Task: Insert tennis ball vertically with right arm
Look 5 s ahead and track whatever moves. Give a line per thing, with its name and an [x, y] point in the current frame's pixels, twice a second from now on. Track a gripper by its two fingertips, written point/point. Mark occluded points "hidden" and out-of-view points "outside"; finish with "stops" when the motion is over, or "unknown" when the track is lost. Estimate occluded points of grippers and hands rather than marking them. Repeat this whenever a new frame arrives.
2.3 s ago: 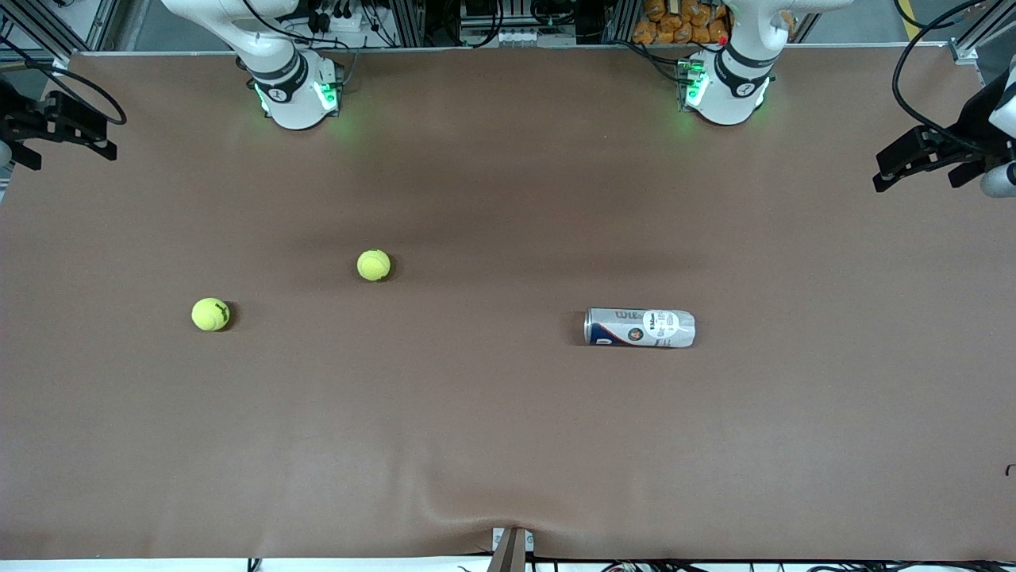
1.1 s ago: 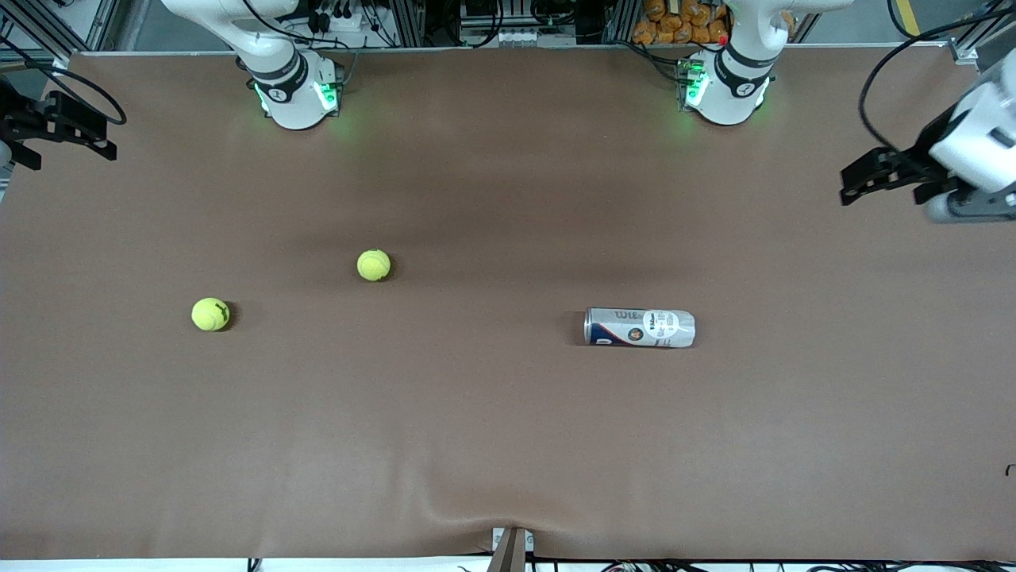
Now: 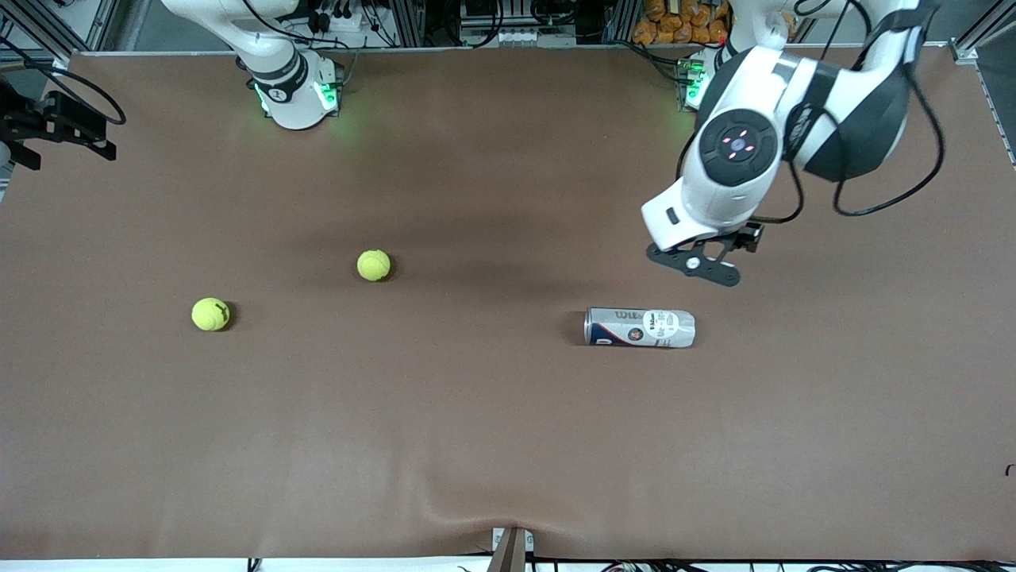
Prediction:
robot's left gripper: [676, 228]/[730, 244] [669, 245]/[713, 272] [653, 261]/[682, 297] [654, 279]/[672, 318] [654, 288]/[666, 329] [651, 298]/[659, 339] [650, 303]/[657, 343] [649, 308]/[655, 348] stops

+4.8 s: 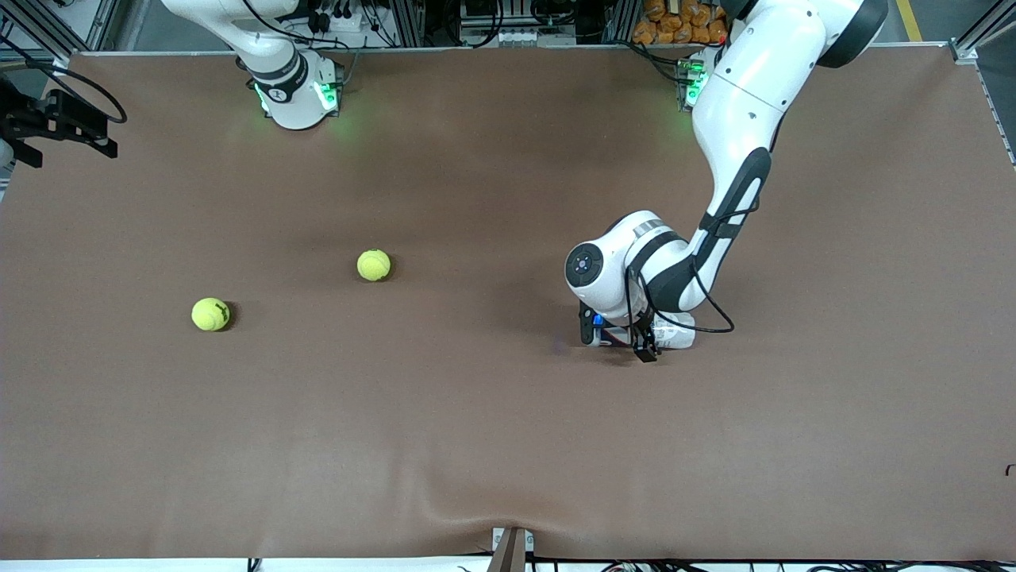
white and blue tennis ball can: [640, 329] [637, 330] [604, 332] [548, 327] [495, 327] [458, 318] [450, 307] [457, 300] [467, 297] [477, 296] [477, 294]
yellow tennis ball: [209, 315] [209, 315] [209, 315] [209, 315] [209, 315] [209, 315] [209, 315] [209, 314] [207, 313] [211, 312] [248, 298]
robot's left gripper: [653, 311]/[657, 351] [651, 315]/[655, 349] [616, 318]/[618, 352] [560, 316]/[563, 349] [502, 322]/[510, 355] [456, 322]/[468, 354] [440, 304]/[457, 336] [449, 299]/[466, 330] [457, 294]/[474, 325] [467, 295]/[486, 325] [466, 292]/[484, 323]
robot's right gripper: [44, 161]/[114, 151] [45, 159]/[115, 150] [45, 159]/[115, 150] [49, 174]/[116, 166] [77, 241]/[136, 238] [123, 280]/[173, 279] [161, 297]/[205, 297] [173, 310]/[214, 310] [183, 310]/[220, 310] [194, 311]/[222, 311] [222, 291]/[250, 297]

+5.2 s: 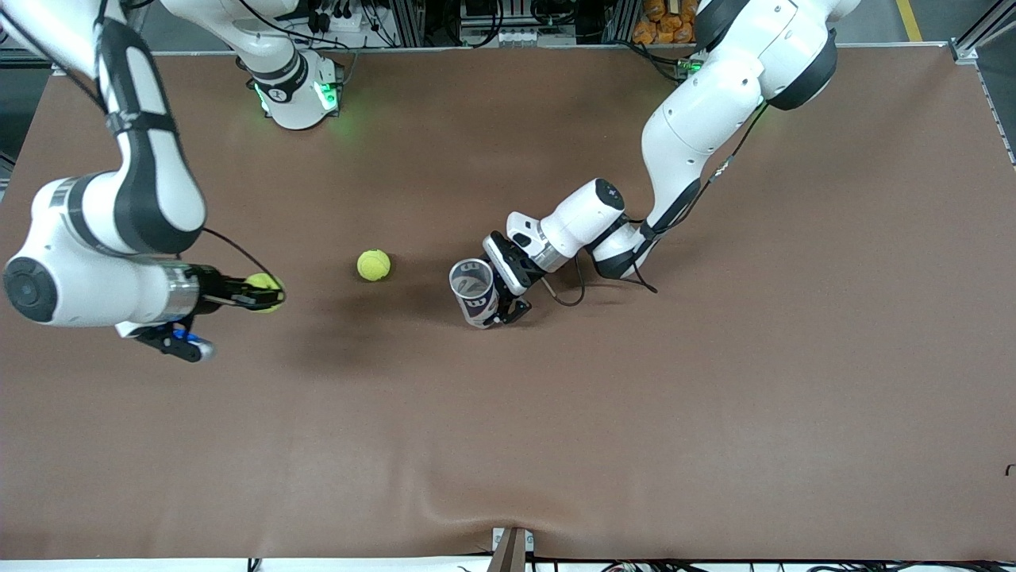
yellow tennis ball: [262, 292] [384, 263] [450, 253] [468, 268] [478, 300] stops
robot's right gripper: [248, 284]/[276, 294] [371, 250]/[398, 268] [439, 241]/[463, 262] [458, 254]/[481, 275] [450, 252]/[484, 284] [366, 255]/[405, 288] [319, 263]/[359, 290] [342, 264]/[379, 287] [352, 255]/[387, 275] stops

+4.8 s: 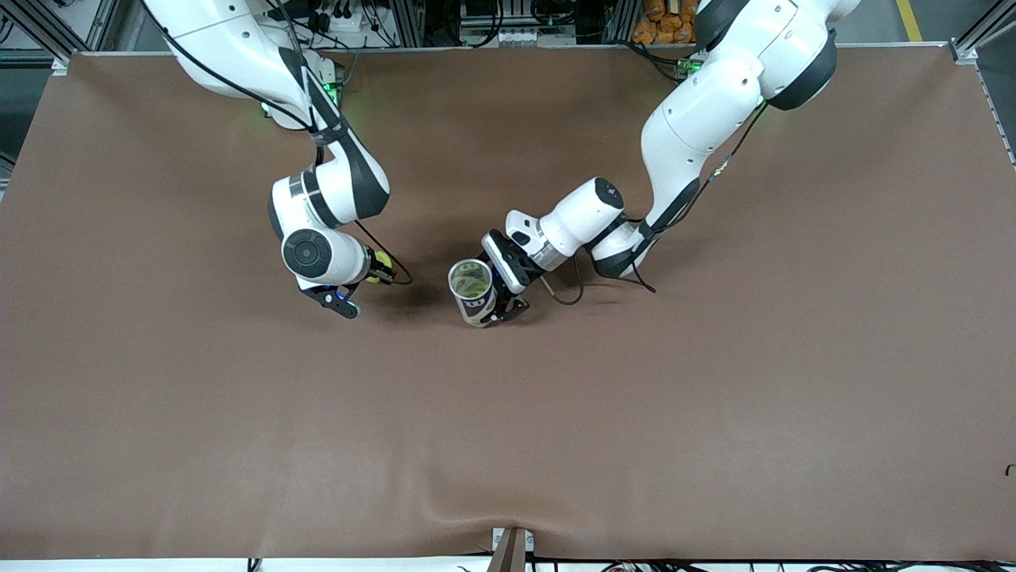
yellow tennis ball: [375, 265] [399, 268] [423, 271] [447, 273] [465, 273] [473, 282] [474, 288] stops
robot's left gripper: [464, 292]/[481, 321] [464, 292]/[481, 321] [464, 293]/[481, 321] [464, 293]/[481, 321] [464, 292]/[481, 321] [465, 293]/[482, 321] [465, 292]/[483, 322] [467, 289]/[488, 324] [492, 290]/[514, 324] [523, 299]/[548, 332] [572, 319]/[603, 350]
robot's right gripper: [362, 257]/[385, 270] [357, 246]/[384, 261] [396, 244]/[420, 265] [435, 259]/[456, 284] [453, 260]/[472, 285] [456, 252]/[485, 290] [386, 282]/[419, 320] [260, 302]/[300, 334] [148, 276]/[198, 296] [90, 208]/[152, 219] [79, 183]/[140, 189]

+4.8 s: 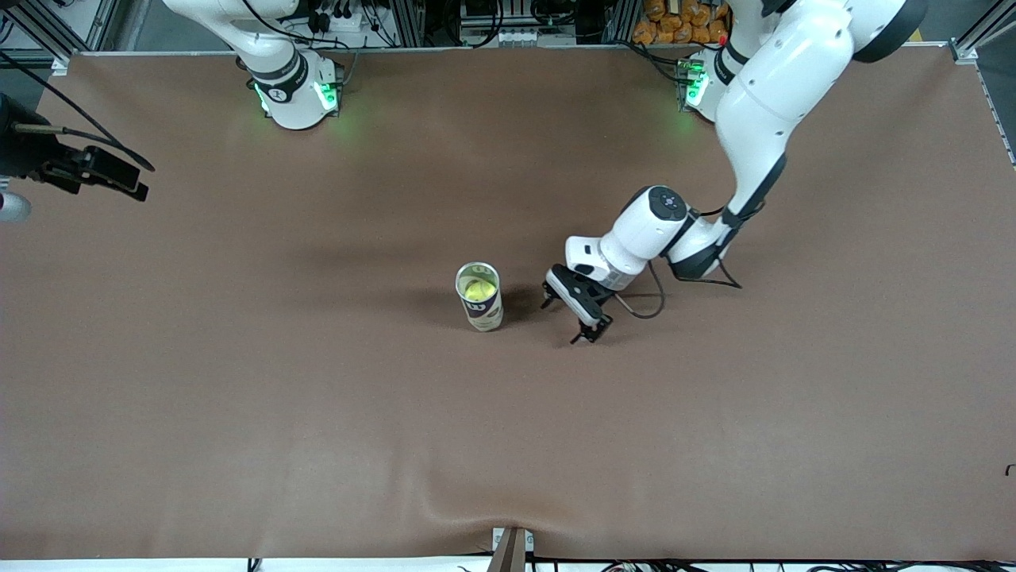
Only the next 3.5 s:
robot's left gripper: [543, 308]/[571, 340] [611, 331]/[647, 360] [676, 342]/[724, 366] [740, 325]/[797, 345] [804, 282]/[873, 297] [832, 214]/[903, 223] [833, 168]/[902, 176] [842, 161]/[909, 162]
robot's right gripper: [82, 189]/[144, 196] [56, 173]/[122, 180] [42, 160]/[110, 165] [34, 163]/[102, 167] [35, 163]/[103, 167] stops

